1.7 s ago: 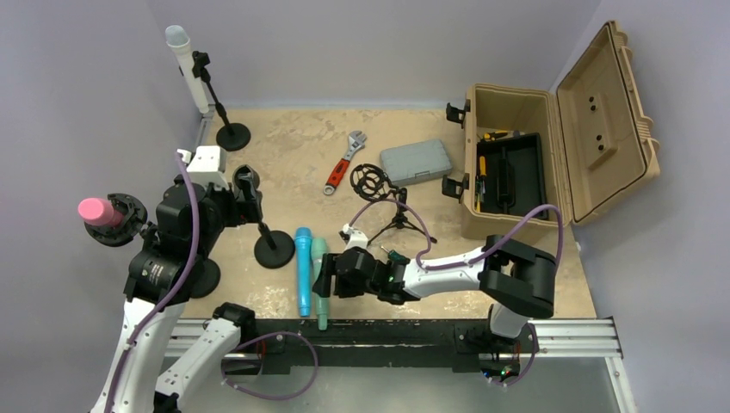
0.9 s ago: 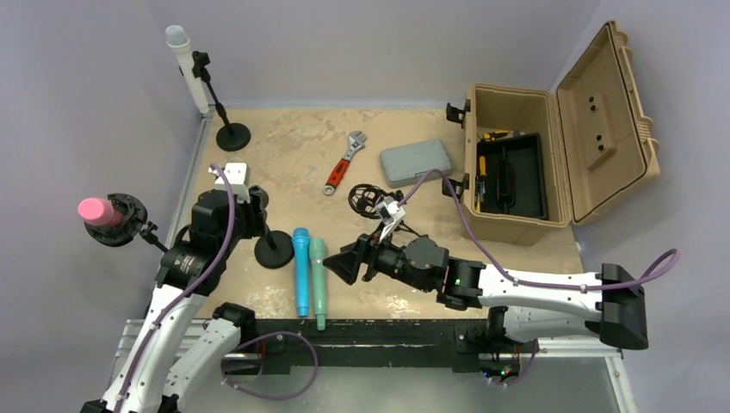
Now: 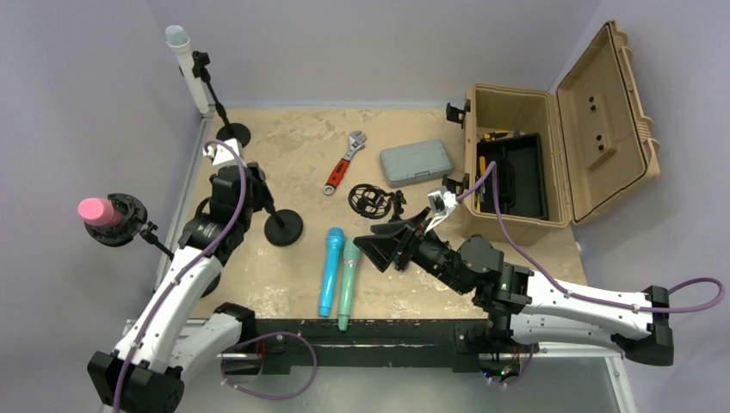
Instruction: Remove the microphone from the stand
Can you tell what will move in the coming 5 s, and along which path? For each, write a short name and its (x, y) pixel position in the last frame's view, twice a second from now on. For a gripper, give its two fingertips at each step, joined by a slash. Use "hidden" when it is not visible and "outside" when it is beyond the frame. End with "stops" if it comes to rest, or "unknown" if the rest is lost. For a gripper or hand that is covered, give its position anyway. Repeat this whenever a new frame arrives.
blue microphone: (331, 270) (322, 270) (316, 270) (322, 270) (325, 270) (320, 270) (320, 270) (324, 270) stops
short black stand with cup clip: (270, 204) (278, 183) (290, 171) (304, 167) (314, 164) (317, 163) (319, 162) (319, 162) (317, 161) (312, 159) (286, 129)
robot's left gripper: (244, 192)/(263, 187) (259, 143)/(277, 139) (265, 139)/(296, 133) (249, 138)/(286, 132) (286, 140)/(315, 139) (313, 161)/(320, 160) (303, 141)/(304, 141) (302, 149)/(321, 148) (315, 172)/(329, 171) (313, 170)/(318, 170) (289, 142)/(294, 143)
robot's right gripper: (355, 238)/(370, 226) (371, 234)/(388, 224) (387, 234)/(402, 227) (375, 240)/(392, 232) (383, 240)/(399, 233) (386, 238)/(404, 233) (382, 240)/(400, 234) (380, 241)/(396, 236) (378, 242)/(396, 236) (379, 242)/(396, 236) (362, 185)/(387, 184)

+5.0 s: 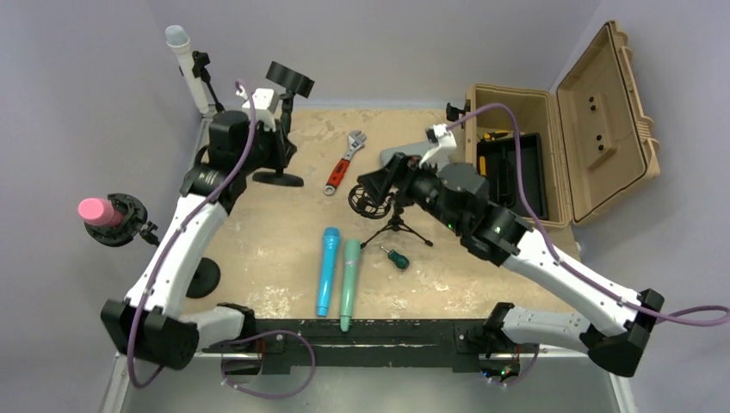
short black stand with cup clip: (284, 127) (296, 178) (301, 189) (297, 181) (308, 166) (346, 154) (359, 179) stops
robot's left gripper: (290, 146)/(295, 147) (300, 193)/(304, 196) (307, 205)/(310, 209) (295, 193)/(306, 202) (236, 180)/(277, 187) (230, 181)/(271, 185) (244, 181)/(283, 187) (198, 187)/(240, 200) (146, 211)/(196, 221) (73, 232)/(134, 210) (72, 216)/(130, 189)
robot's right gripper: (358, 178)/(384, 176) (325, 119)/(351, 109) (316, 165)/(328, 152) (306, 164)/(313, 156) (313, 145)/(327, 138) (345, 138)/(363, 132) (349, 165)/(365, 158) (339, 167)/(366, 155) (336, 160)/(368, 146) (330, 140)/(365, 125) (340, 157)/(373, 140)

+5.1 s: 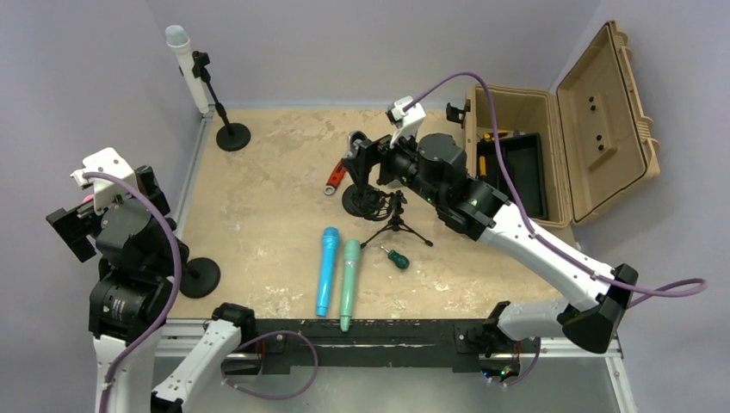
pink microphone: (105, 214) hidden hidden (153, 173) (268, 206) (284, 264) (296, 273) stops
robot's left gripper: (69, 220)/(125, 190) (92, 212)/(105, 202) (55, 207)/(77, 191) (141, 168)/(164, 166) (248, 181)/(263, 180) (271, 243)/(284, 245) (291, 242)/(304, 242) (279, 235)/(306, 235) (184, 212)/(227, 201) (137, 228)/(176, 210) (132, 236)/(170, 217)
robot's right gripper: (343, 160)/(375, 143) (352, 165)/(384, 148) (352, 168)/(384, 152) (354, 168)/(386, 153) (380, 166)/(412, 151) (378, 177)/(408, 162) (380, 183)/(411, 170) (384, 185)/(414, 172) (376, 186)/(407, 173) (363, 182)/(393, 168) (359, 186)/(389, 171)

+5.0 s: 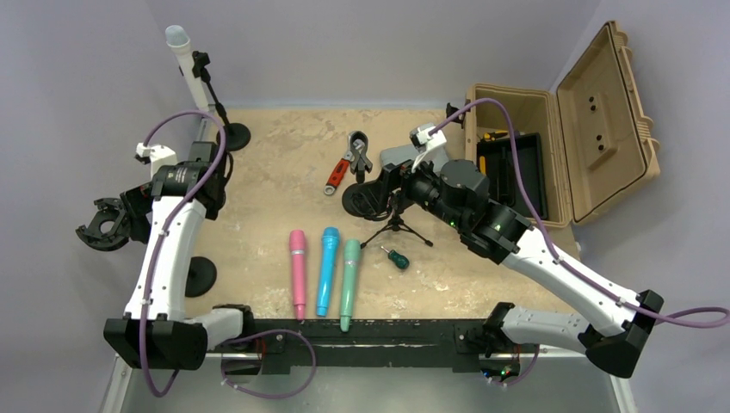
black round-base stand with shock mount: (147, 243) (147, 243) (147, 243) (147, 243) (145, 243) (145, 243) (145, 243) (145, 243) (144, 244) (145, 251) (152, 263)
robot's left gripper: (131, 236)/(169, 218) (135, 227)/(172, 210) (129, 230)/(164, 212) (136, 241)/(170, 226) (163, 259)/(193, 246) (159, 220)/(191, 199) (136, 220)/(169, 198) (127, 229)/(162, 210) (131, 225)/(167, 207) (124, 238)/(158, 225) (151, 251)/(184, 239)

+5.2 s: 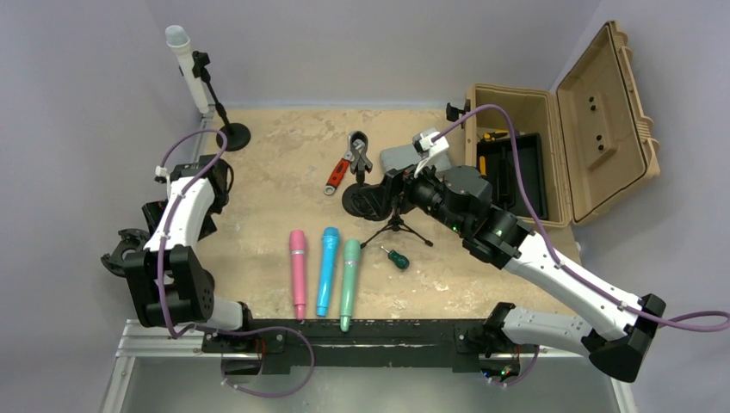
white microphone: (188, 68) (188, 68) (188, 68) (188, 68) (193, 68) (201, 102) (217, 157) (231, 198) (233, 208) stops
tall black stand with spring clip: (220, 107) (220, 107) (220, 107) (220, 107) (223, 107) (234, 147) (247, 204) (255, 237) stops
robot's left gripper: (155, 255)/(189, 244) (180, 206)/(218, 189) (184, 120)/(217, 98) (157, 45)/(193, 27) (176, 53)/(195, 45) (190, 79)/(206, 76) (209, 131)/(227, 134) (239, 173)/(256, 181) (241, 176)/(258, 184) stops
robot's right gripper: (362, 189)/(391, 173) (363, 190)/(392, 174) (368, 189)/(398, 174) (376, 189)/(407, 175) (382, 187)/(414, 175) (377, 181)/(408, 169) (337, 168)/(365, 144) (280, 203)/(292, 161) (266, 213)/(267, 167) (259, 221)/(254, 183) (255, 215)/(250, 190)

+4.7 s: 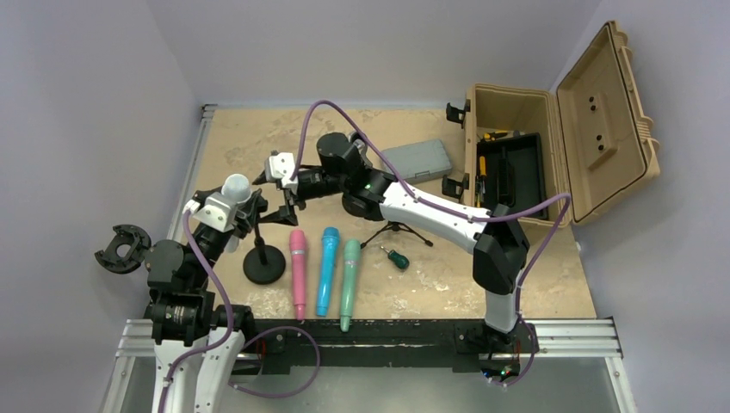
white microphone: (234, 210) (234, 210) (225, 199) (173, 184) (162, 180) (207, 182) (290, 226) (308, 258) (311, 261) (308, 266) (305, 268)
robot's left gripper: (241, 178)/(258, 187) (241, 178)/(258, 187) (228, 168)/(247, 175) (186, 152)/(210, 158) (134, 143)/(161, 146) (209, 147)/(228, 150) (294, 200)/(308, 200) (305, 236)/(320, 235) (304, 239)/(322, 237) (301, 215)/(331, 212) (256, 167)/(289, 173)
robot's right gripper: (258, 220)/(253, 186) (252, 205)/(251, 198) (248, 205)/(247, 196) (245, 201)/(245, 190) (243, 199)/(246, 171) (297, 152)/(316, 116) (436, 196)/(457, 167) (422, 203)/(443, 178) (425, 205)/(446, 180) (421, 205)/(442, 181) (413, 205)/(435, 181)

